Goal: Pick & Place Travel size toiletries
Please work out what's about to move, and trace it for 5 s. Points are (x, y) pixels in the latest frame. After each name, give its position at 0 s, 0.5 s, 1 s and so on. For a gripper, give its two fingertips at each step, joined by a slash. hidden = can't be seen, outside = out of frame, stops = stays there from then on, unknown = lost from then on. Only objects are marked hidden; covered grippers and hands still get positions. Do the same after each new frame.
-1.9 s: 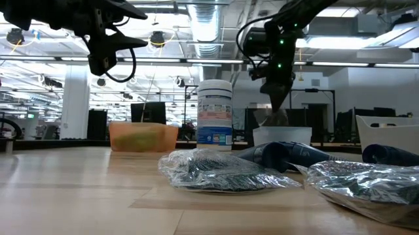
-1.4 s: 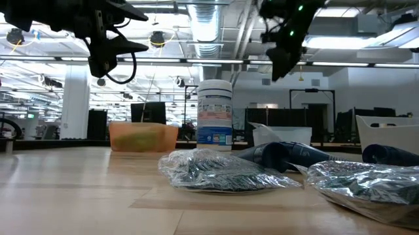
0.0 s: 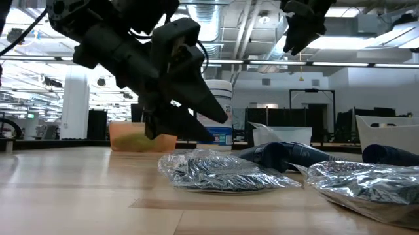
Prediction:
plastic-wrapped dark oval item: (224, 172) (224, 172) (224, 172) (207, 172) (196, 153) (219, 63) (215, 32) (226, 33) (236, 34) (252, 54) (256, 91)
robot's left gripper: (213, 140)/(225, 121) (211, 153)/(222, 135) (213, 165)/(224, 148) (217, 158)/(218, 157) (210, 129)/(210, 128) (213, 21)/(213, 21) (203, 0)/(203, 0) (203, 0)/(203, 0) (202, 4)/(203, 3) (199, 14)/(202, 3) (199, 15)/(201, 5)
robot's right gripper: (285, 51)/(293, 54) (286, 51)/(293, 54) (286, 51)/(293, 54) (286, 51)/(293, 54) (285, 44)/(291, 50) (266, 14)/(269, 28) (226, 9)/(227, 28) (204, 19)/(207, 39) (208, 32)/(208, 33) (251, 59)/(251, 59) (255, 101)/(256, 101)

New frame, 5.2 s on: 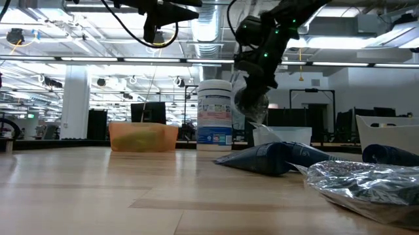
small item in clear wrapper: (270, 135) (279, 137) hidden hidden hidden hidden hidden hidden hidden hidden hidden
plastic-wrapped dark oval item: (251, 102) (259, 109) (268, 114) (278, 120) (286, 124) (289, 129) hidden hidden hidden hidden hidden
translucent white pouch: (282, 139) (289, 140) stops
robot's left gripper: (199, 15)/(201, 5) (198, 17)/(201, 7) (198, 17)/(201, 7) (198, 17)/(201, 7) (198, 17)/(201, 8) (198, 17)/(201, 7) (197, 21)/(200, 10) (195, 18)/(196, 4) (221, 20)/outside (265, 28)/outside (354, 53)/(376, 33)
robot's right gripper: (246, 106)/(247, 106) (256, 116)/(256, 116) (268, 112)/(268, 111) (281, 133)/(282, 133) (287, 122)/(288, 121) (290, 128)/(294, 124) (276, 107)/(284, 102) (282, 63)/(288, 66) (317, 14)/(319, 22) outside/(337, 1) outside/(340, 0)

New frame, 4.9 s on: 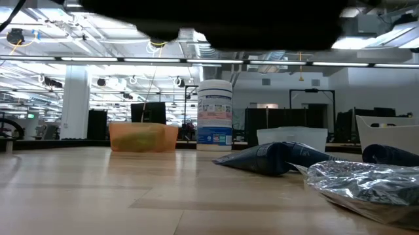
plastic-wrapped brown-backed oval item: (375, 192) (375, 192) (375, 192) (378, 193) (354, 178) (297, 92) (256, 56) (226, 55) (211, 51) (207, 49) (217, 54)
robot's left gripper: (336, 36)/(344, 5) (402, 103)/outside (386, 188)/outside (371, 220)/outside (320, 194)/(320, 195) (270, 18)/(270, 18) (240, 2)/(240, 2) (214, 28)/(214, 27) (206, 18)/(206, 18) (203, 20)/(203, 20) (202, 24)/(202, 23)
robot's right gripper: outside outside/(340, 7) outside/(340, 8) outside/(341, 7) outside/(335, 2) outside outside/(291, 3) (252, 21)/(251, 31) (207, 30)/(216, 39) (204, 41)/(207, 43) (209, 47)/(210, 48)

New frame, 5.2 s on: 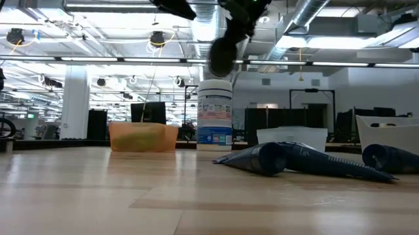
plastic-wrapped brown-backed oval item: (223, 57) (266, 85) (275, 113) (280, 119) (280, 123) (283, 127) (285, 131) (287, 134) hidden hidden hidden
robot's left gripper: (195, 20)/(197, 19) (167, 18)/(172, 17) (152, 29)/(156, 27) (149, 27)/(153, 25) stops
robot's right gripper: (221, 49)/(221, 50) (263, 80)/(263, 80) (271, 108)/(271, 108) (276, 113)/(276, 113) (280, 117)/(279, 116) (284, 123)/(281, 122) (306, 124)/(298, 122) (293, 101)/(292, 101) (288, 131)/(288, 131) (291, 121)/(291, 121) (316, 75)/(313, 78)

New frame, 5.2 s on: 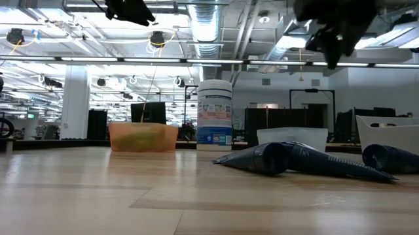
dark blue toiletry tube: (397, 159) (397, 159) (398, 159) (399, 159) (382, 142) (360, 121) (339, 99) (365, 102) (403, 112) hidden hidden
robot's left gripper: (149, 26)/(154, 21) (146, 16)/(150, 10) outside (114, 24)/(114, 15) (114, 53)/(114, 47) (116, 72)/(116, 67) (116, 79)/(116, 75) (118, 75)/(119, 71) (119, 75)/(119, 71) (119, 73)/(119, 69) (120, 71)/(120, 67)
robot's right gripper: (345, 59)/(332, 70) (408, 38)/(373, 62) outside/(381, 133) (400, 149)/(361, 146) (402, 161)/(358, 155) (397, 178)/(373, 173) (333, 122)/(327, 123) (363, 90)/(363, 89) (404, 119)/(407, 116) (393, 121)/(405, 115) (287, 110)/(306, 117)

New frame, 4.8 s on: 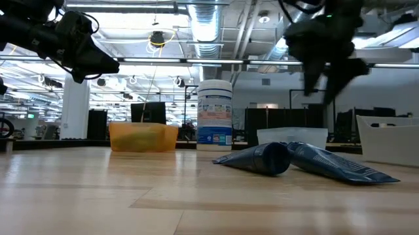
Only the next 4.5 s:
dark blue toiletry tube: (308, 153) (308, 153) (308, 153) (336, 118) (385, 95) hidden hidden hidden hidden hidden
robot's right gripper: (306, 98)/(324, 106) (285, 139)/(303, 142) (293, 161)/(303, 160) (307, 115)/(314, 117) (387, 111)/(394, 109) (412, 137)/(418, 132) (397, 129)/(406, 124) (293, 95)/(289, 97) (279, 147)/(269, 143) (283, 162)/(275, 159)

